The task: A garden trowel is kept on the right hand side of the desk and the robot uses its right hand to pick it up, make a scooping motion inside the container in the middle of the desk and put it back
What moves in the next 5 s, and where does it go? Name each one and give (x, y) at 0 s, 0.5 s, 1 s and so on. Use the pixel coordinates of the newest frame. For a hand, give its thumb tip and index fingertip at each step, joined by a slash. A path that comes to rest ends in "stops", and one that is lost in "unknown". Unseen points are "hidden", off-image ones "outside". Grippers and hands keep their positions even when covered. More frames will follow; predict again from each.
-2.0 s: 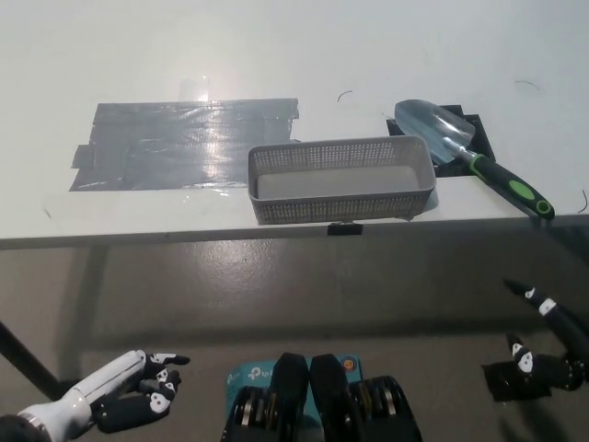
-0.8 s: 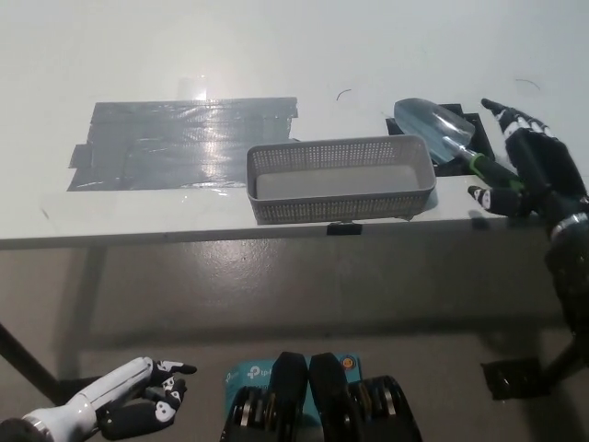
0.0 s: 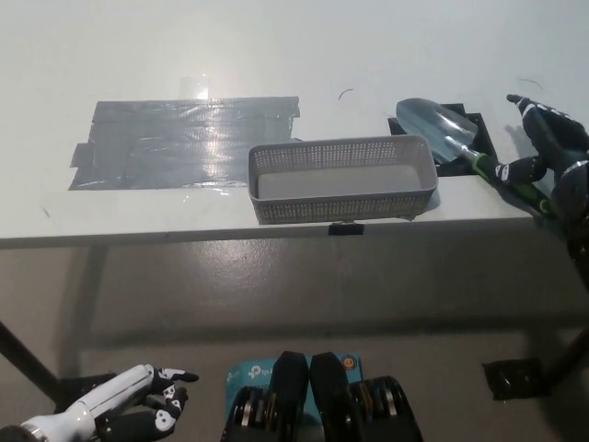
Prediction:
garden trowel with black and green handle: (469, 155) (471, 152) (473, 156) (469, 156) (461, 166) (461, 168) (456, 168) (458, 160) (462, 157) (463, 156) (464, 146)
left robot hand: (182, 389)/(199, 378) (181, 389)/(197, 377) (180, 382)/(195, 372) (179, 375)/(197, 376) (178, 375)/(197, 383) (178, 376)/(197, 389) (178, 377)/(197, 393) (180, 378)/(199, 393) (178, 381)/(197, 391) (174, 387)/(192, 399) (164, 396)/(179, 406)
right robot hand: (491, 172)/(507, 97) (496, 173)/(490, 120) (517, 175)/(508, 137) (517, 178)/(507, 147) (491, 199)/(479, 160) (486, 206)/(479, 167) (479, 200)/(483, 157) (486, 186)/(486, 153) (491, 180)/(488, 152) (483, 188)/(478, 161) (479, 180)/(479, 147)

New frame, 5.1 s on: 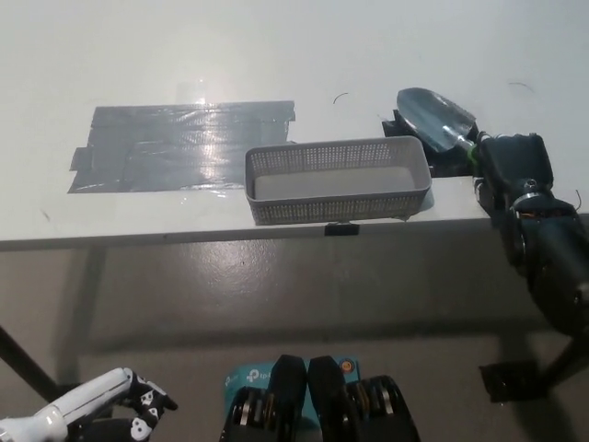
garden trowel with black and green handle: (465, 145) (482, 130) (500, 111) (508, 64) (499, 70) (493, 117) (498, 131) (484, 147) (481, 142) (442, 142) (421, 160)
left robot hand: (162, 398)/(177, 408) (152, 395)/(168, 406) (149, 396)/(165, 409) (147, 400)/(162, 412) (147, 398)/(160, 410) (148, 392)/(159, 406) (149, 384)/(159, 399) (150, 371)/(160, 388) (152, 371)/(162, 387) (159, 365)/(169, 379) (168, 355)/(179, 368)
right robot hand: (479, 179)/(480, 144) (491, 165)/(491, 134) (518, 147)/(514, 114) (536, 97)/(528, 64) (534, 98)/(519, 68) (532, 136)/(508, 110) (537, 142)/(510, 121) (521, 152)/(493, 132) (518, 146)/(494, 126) (480, 148)/(455, 121) (460, 169)/(429, 141)

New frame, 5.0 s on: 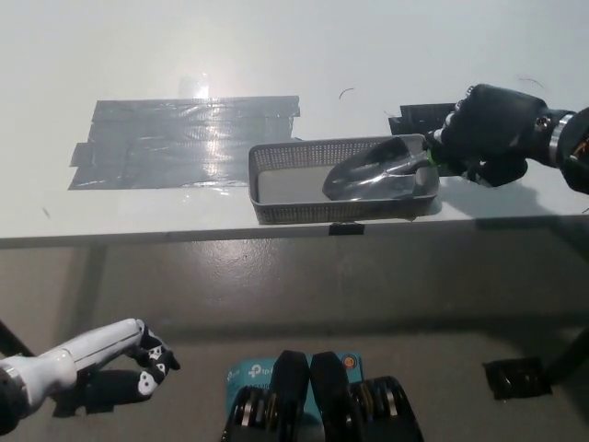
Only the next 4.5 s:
garden trowel with black and green handle: (421, 160) (406, 162) (349, 166) (379, 139) (445, 67) (499, 85) (521, 142) (517, 141) (520, 143) (513, 144)
left robot hand: (168, 355)/(179, 368) (172, 353)/(181, 366) (184, 362)/(192, 377) (181, 380)/(188, 399) (180, 404)/(187, 425) (174, 422)/(180, 440) (170, 423)/(175, 440) stops
right robot hand: (460, 169)/(429, 141) (442, 171)/(413, 143) (379, 173)/(355, 149) (411, 154)/(389, 126) (473, 93)/(460, 66) (520, 109)/(516, 83) (535, 167)/(533, 136) (511, 178)/(513, 103) (532, 166)/(525, 81) (492, 317)/(484, 263)

